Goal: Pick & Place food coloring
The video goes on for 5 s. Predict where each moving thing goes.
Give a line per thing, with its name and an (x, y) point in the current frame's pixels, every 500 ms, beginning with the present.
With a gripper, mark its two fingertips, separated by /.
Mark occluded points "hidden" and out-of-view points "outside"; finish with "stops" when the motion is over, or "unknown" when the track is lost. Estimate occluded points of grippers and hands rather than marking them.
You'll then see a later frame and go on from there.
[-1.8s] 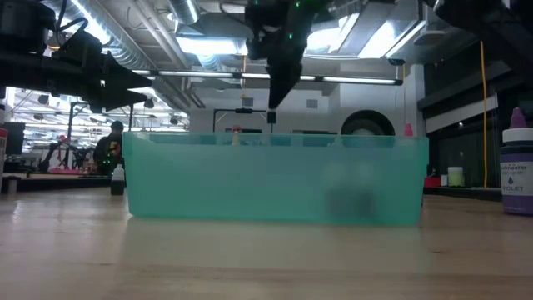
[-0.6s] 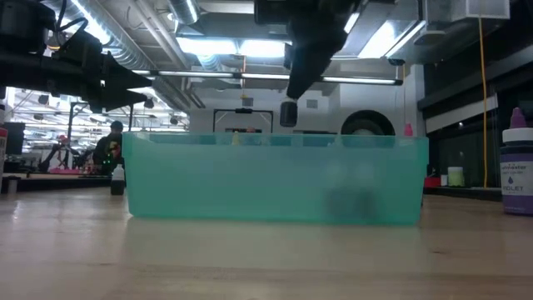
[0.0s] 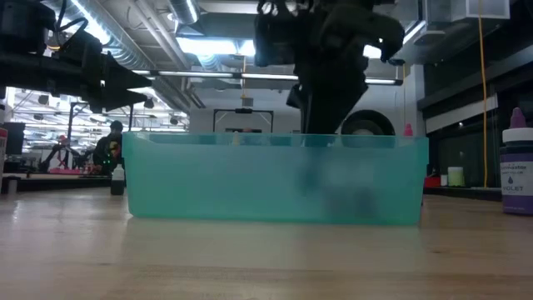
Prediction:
small dark blue food coloring bottle: (312, 168) (312, 191) (313, 195) stops
robot's right gripper: (306, 161)/(304, 162) (306, 182)/(303, 183) (307, 163)/(300, 167) (281, 91)/(276, 101) (257, 3)/(256, 29) (255, 44)/(258, 57) (252, 117)/(257, 123) (254, 153)/(257, 156) (259, 165)/(256, 166) (248, 175)/(244, 174) (245, 178)/(241, 177)

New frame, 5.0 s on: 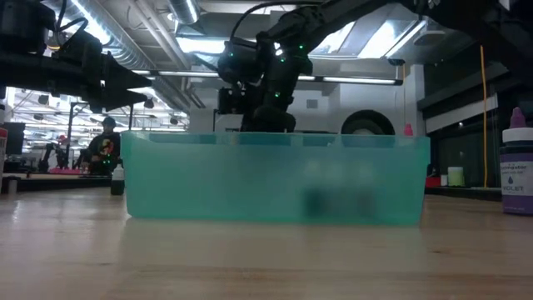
small red food coloring bottle: hidden hidden hidden hidden (249, 140) (249, 115) (262, 129) (278, 173) (280, 188) (280, 194) (279, 194)
robot's right gripper: (245, 178)/(241, 177) (246, 178)/(242, 177) (248, 179)/(246, 178) (246, 173)/(245, 173) (254, 130)/(253, 131) (250, 99)/(248, 100) (269, 123)/(265, 124) (281, 169)/(277, 168) (290, 179)/(284, 178) (300, 178)/(289, 177) (268, 127)/(263, 128)

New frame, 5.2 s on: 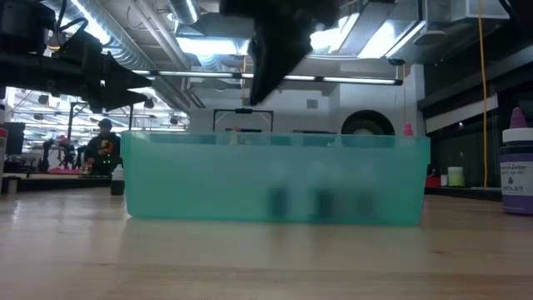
small dark green food coloring bottle: hidden hidden hidden hidden hidden hidden hidden (222, 139) (233, 143) (244, 146) (247, 161)
robot's right gripper: (254, 97)/(250, 99) (215, 51)/(218, 56) (204, 115)/(212, 115) (203, 149)/(212, 148) (208, 175)/(216, 172) (211, 180)/(217, 178) (214, 169)/(216, 168) (222, 122)/(224, 122) (223, 84)/(223, 86) (242, 128)/(238, 128) (245, 163)/(242, 162)

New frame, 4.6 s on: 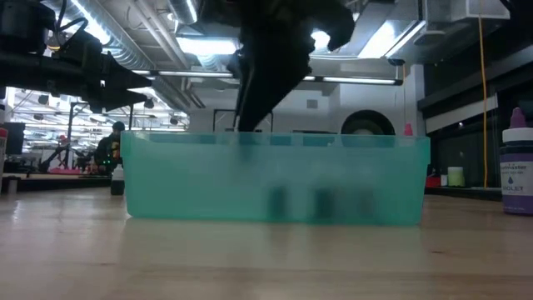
small dark green food coloring bottle: (246, 147) (248, 165) (250, 183) (251, 194) stops
large pink food coloring bottle: (407, 164) (407, 164) (407, 164) (407, 164) (407, 164) (407, 164) (407, 164) (407, 164) (407, 164) (407, 164) (390, 154)
robot's right gripper: (239, 135)/(236, 135) (246, 165)/(243, 164) (247, 165)/(242, 164) (247, 150)/(243, 149) (256, 103)/(254, 106) (296, 101)/(305, 105) (357, 112)/(372, 114) (390, 138)/(409, 138) (392, 151)/(411, 152) (399, 152)/(408, 153) (387, 108)/(393, 110)

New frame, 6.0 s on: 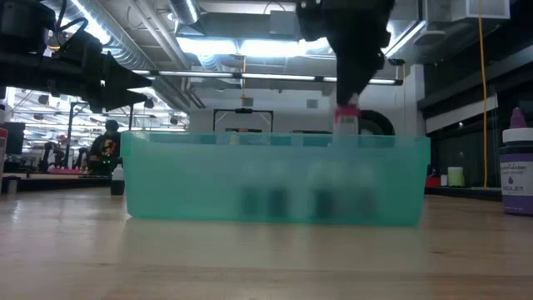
large pink food coloring bottle: (346, 127) (346, 150) (346, 163) stops
large violet food coloring bottle: (519, 166) (519, 166) (519, 166) (519, 166) (519, 166) (520, 166) (521, 166) (523, 166) (500, 130) (431, 75) (343, 69)
robot's right gripper: (341, 108)/(345, 112) (339, 143)/(343, 144) (338, 138)/(345, 141) (336, 84)/(344, 99) (421, 95)/(426, 105) (485, 125)/(495, 128) (505, 146)/(519, 153) (517, 147)/(525, 152) (497, 113)/(500, 118) (426, 47)/(425, 58) (336, 40)/(338, 53)

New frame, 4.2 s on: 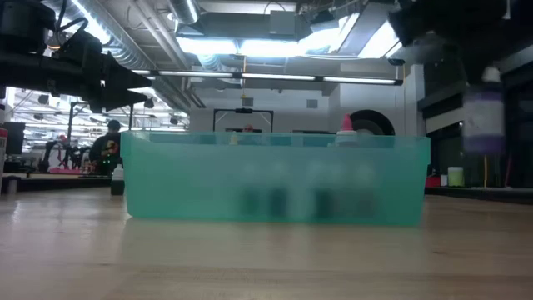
large violet food coloring bottle: (484, 106) (396, 55) (327, 87) (311, 146) (318, 162) stops
robot's right gripper: (476, 85)/(477, 91) (389, 31)/(389, 43) (320, 67)/(322, 76) (306, 120)/(310, 125) (311, 134)/(314, 138) (310, 132)/(315, 138) (296, 106)/(302, 114) (256, 48)/(266, 72) (281, 22)/(296, 36) (323, 30)/(342, 36) (369, 68)/(391, 70)

